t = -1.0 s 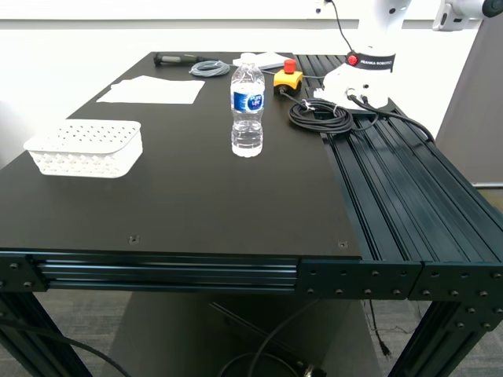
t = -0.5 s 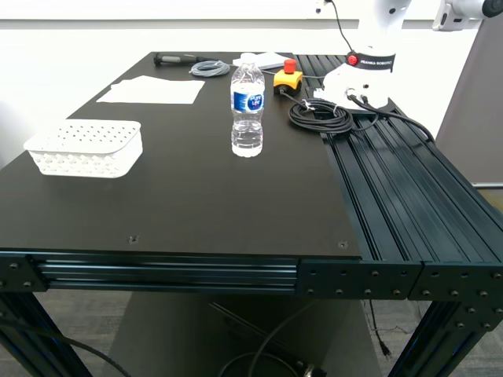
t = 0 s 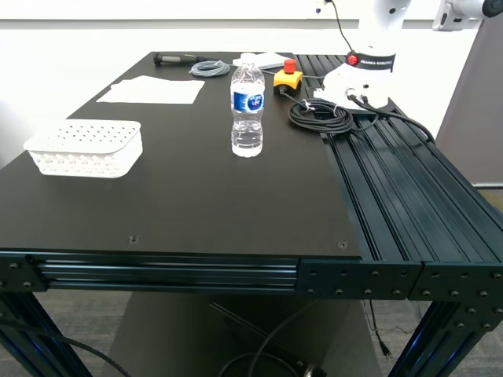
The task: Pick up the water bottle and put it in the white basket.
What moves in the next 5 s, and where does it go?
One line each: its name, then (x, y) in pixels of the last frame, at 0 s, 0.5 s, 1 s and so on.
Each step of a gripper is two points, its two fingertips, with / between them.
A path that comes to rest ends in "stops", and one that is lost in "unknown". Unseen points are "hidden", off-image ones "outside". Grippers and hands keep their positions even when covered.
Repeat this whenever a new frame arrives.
clear water bottle with blue label: (248, 106) (248, 106) (248, 106) (248, 106) (248, 106) (257, 106) (258, 105) (257, 103) (258, 101) (259, 99) (251, 60)
black robot gripper: outside outside (233, 10)/(228, 2) (251, 32)/(238, 27) (250, 62)/(241, 50) (260, 80)/(254, 64) (258, 67)/(257, 58) (260, 67)/(259, 58) (264, 66)/(262, 58) (268, 65)/(266, 57) outside

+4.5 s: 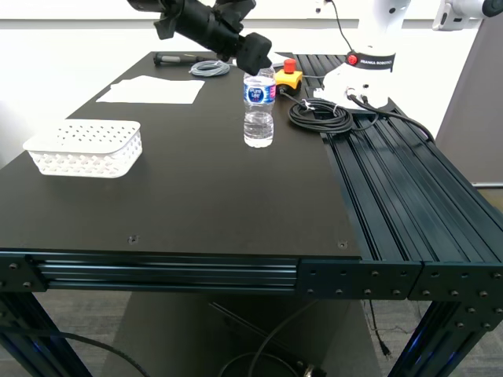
clear water bottle with blue label: (259, 99) (251, 60) (243, 21) (199, 12) (129, 19) (85, 34) (88, 72) (89, 110) (68, 119) stops
black robot gripper: (268, 65)/(266, 57) outside outside outside outside outside outside (83, 10)/(90, 2) stops

